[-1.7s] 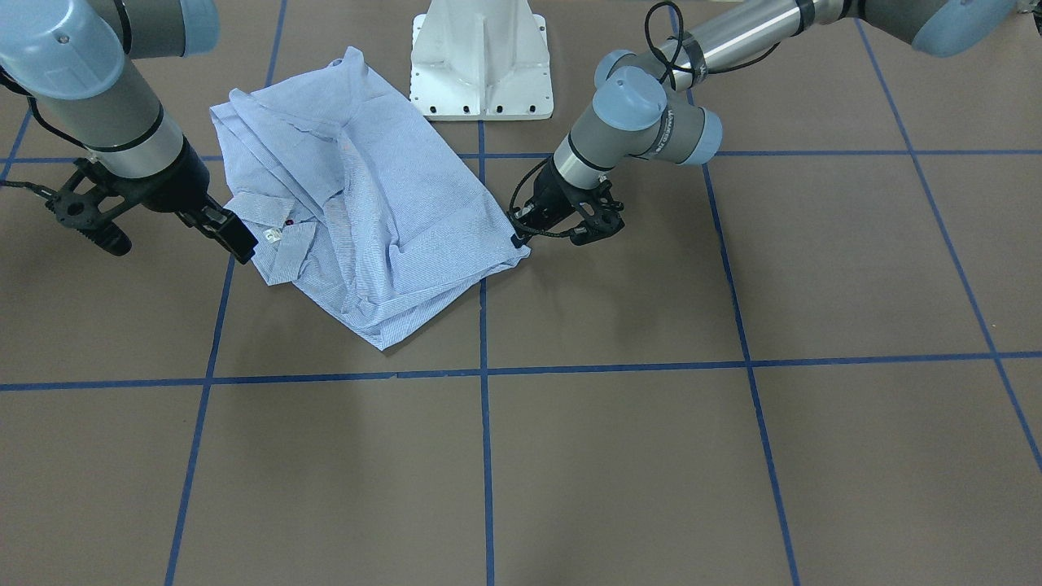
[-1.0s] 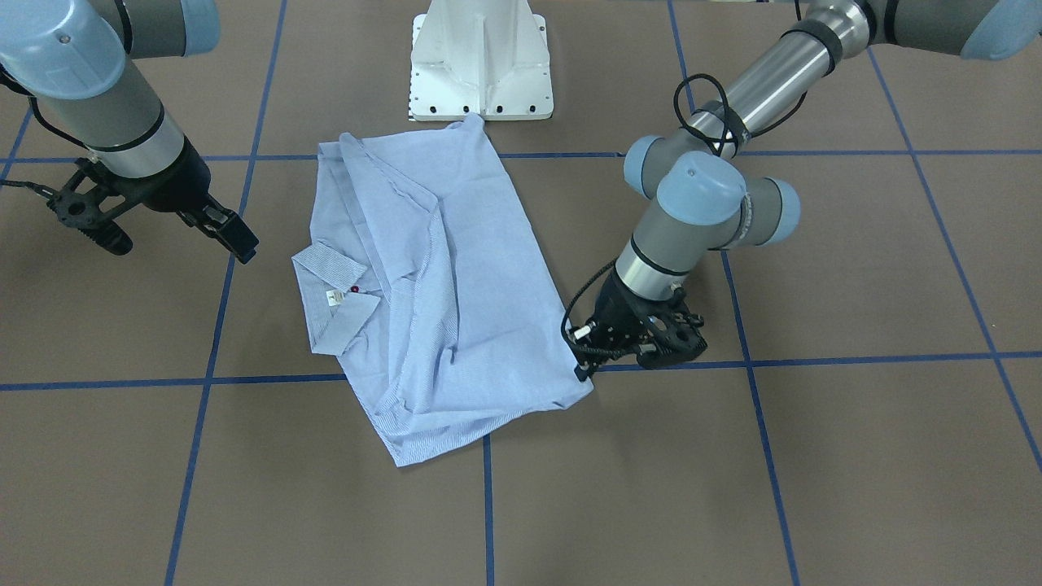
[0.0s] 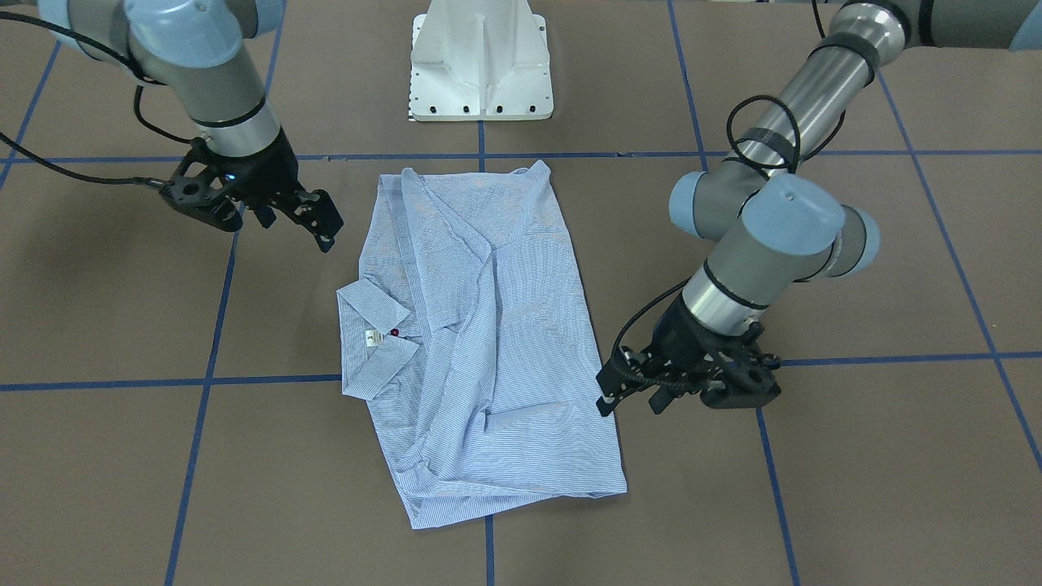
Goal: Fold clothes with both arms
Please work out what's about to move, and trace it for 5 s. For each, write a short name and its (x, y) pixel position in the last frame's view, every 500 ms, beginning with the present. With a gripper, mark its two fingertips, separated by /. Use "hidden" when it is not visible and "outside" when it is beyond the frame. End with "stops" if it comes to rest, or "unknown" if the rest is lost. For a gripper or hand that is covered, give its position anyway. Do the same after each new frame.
light blue shirt: (480, 348) (480, 348) (480, 348) (480, 348) (480, 348) (480, 348) (480, 348) (480, 348) (478, 347) (470, 338) (458, 326)
robot's left gripper: (647, 417)/(602, 418) (715, 339)/(670, 334) (758, 321)/(717, 316) (797, 293)/(759, 290) (807, 286)/(770, 285) (807, 287)/(770, 285) (806, 287)/(769, 286) (804, 288)/(768, 287) (803, 288)/(766, 287) (800, 287)/(764, 285) (792, 287)/(755, 285)
robot's right gripper: (325, 247)/(271, 225) (412, 203)/(355, 196) (429, 173)/(379, 187) (427, 170)/(403, 182) (432, 178)/(415, 187) (430, 177)/(419, 184) (422, 185)/(416, 189) (418, 186)/(410, 191) (403, 184)/(403, 184) (367, 181)/(367, 181) (335, 174)/(335, 174)

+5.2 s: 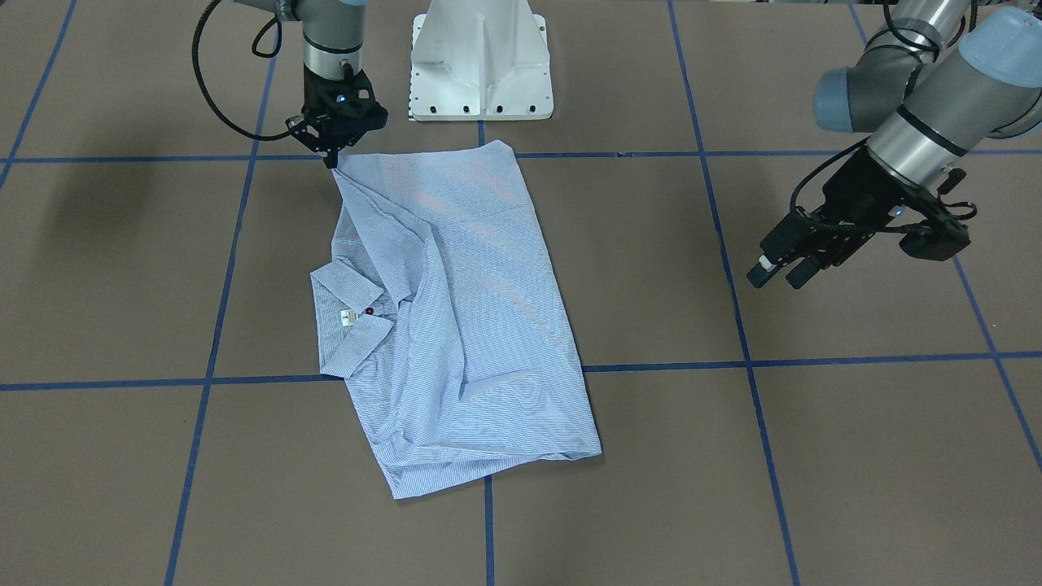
robot's left gripper: (790, 286)/(754, 284) (795, 274)/(760, 270) (834, 261)/(800, 255) (841, 258)/(807, 252) (841, 256)/(808, 249) (842, 248)/(808, 240) (857, 245)/(822, 236) stops
robot's right gripper: (333, 167)/(331, 168) (380, 170)/(345, 177) (435, 215)/(384, 227) (433, 253)/(383, 266) (384, 271)/(333, 286) (288, 302)/(229, 324) (364, 293)/(304, 312) (437, 269)/(381, 283) (444, 256)/(402, 267) (421, 252)/(412, 254) (388, 269)/(388, 270)

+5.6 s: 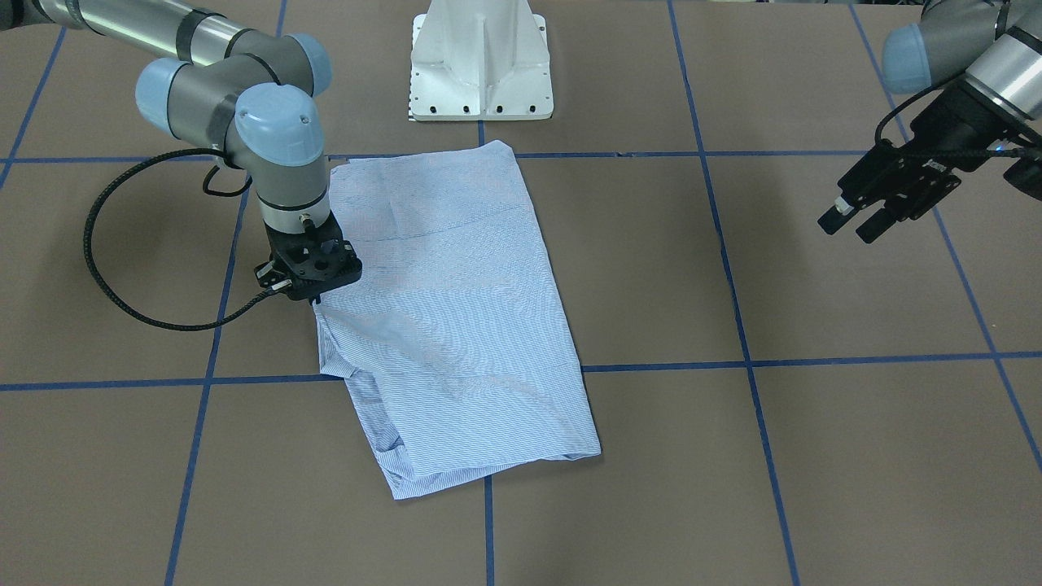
robot's left gripper: (861, 239)/(825, 230) (860, 239)/(825, 230) (861, 242)/(825, 233) (862, 242)/(826, 234) (862, 241)/(827, 232) (860, 241)/(824, 231) (862, 239)/(826, 229) (863, 239)/(827, 229) (855, 237)/(821, 228) (743, 212)/(713, 212) (626, 177)/(598, 182)
robot's right gripper: (315, 301)/(314, 301) (309, 300)/(298, 303) (354, 257)/(296, 260) (391, 208)/(347, 188) (385, 188)/(359, 163) (375, 183)/(352, 158) (372, 180)/(352, 160) (367, 171)/(364, 169) (377, 163)/(377, 163) (394, 152)/(394, 151) (397, 149)/(397, 148)

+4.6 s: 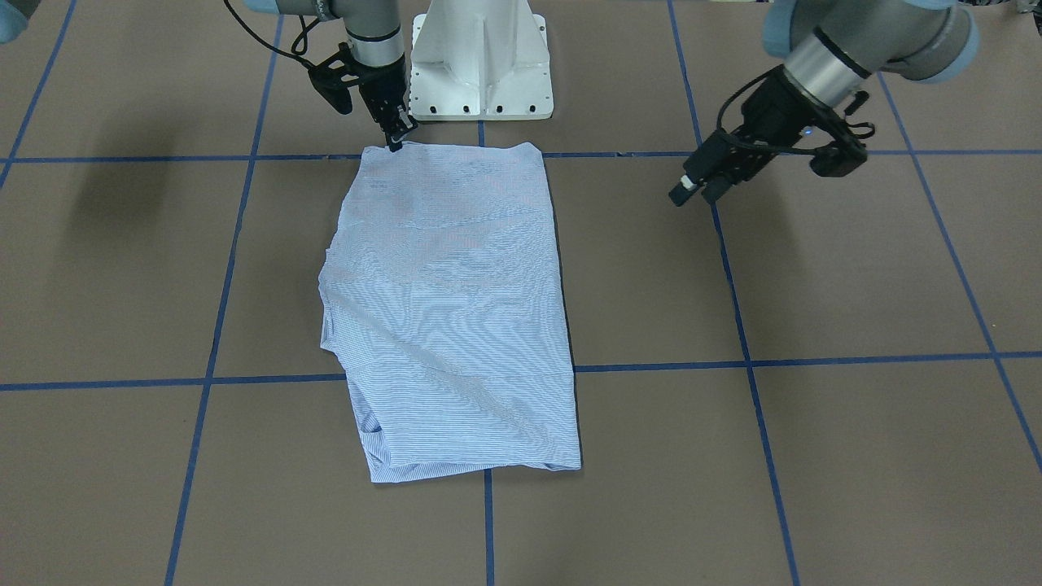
light blue shirt: (453, 311) (453, 311) (453, 311) (453, 311) (453, 311) (455, 289) (458, 266) (461, 246) (464, 276) (470, 305) (478, 334)
robot's left gripper: (709, 203)/(680, 204) (611, 169)/(583, 176) (562, 155)/(536, 164) (548, 153)/(524, 163) (544, 157)/(527, 164) (533, 157)/(532, 157) (530, 106)/(530, 106) (537, 86)/(537, 86) (547, 149)/(547, 149) (564, 220)/(564, 220) (582, 310)/(582, 311)
robot's right gripper: (395, 151)/(395, 151) (397, 148)/(397, 147) (397, 147)/(397, 147) (397, 147)/(396, 147) (395, 148)/(395, 148) (395, 147)/(395, 147) (386, 113)/(386, 113) (378, 96)/(378, 96) (394, 175)/(394, 175) (415, 269)/(414, 269) (420, 354)/(419, 353)

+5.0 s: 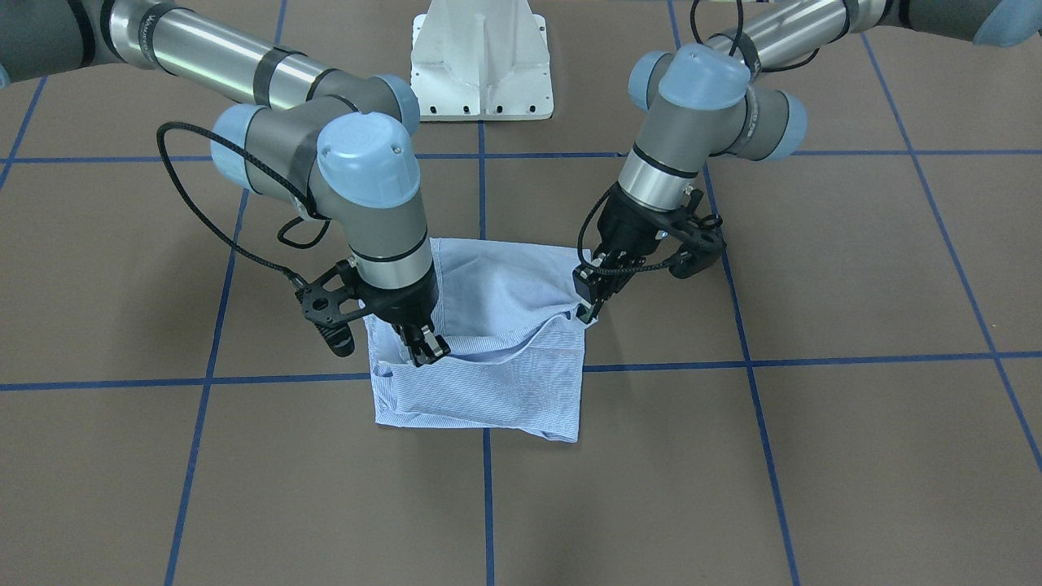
light blue shirt: (479, 337) (477, 357) (476, 378) stops
robot's left gripper: (584, 319)/(583, 319) (579, 390)/(579, 390) (573, 436)/(570, 438) (613, 460)/(573, 487) (680, 431)/(630, 446) (840, 378)/(781, 368) (1035, 332)/(962, 312) outside outside outside outside
robot's right gripper: (420, 361)/(420, 360) (416, 404)/(416, 404) (388, 424)/(388, 423) (362, 454)/(342, 431) (322, 447)/(275, 410) (137, 426)/(78, 407) outside outside outside outside outside

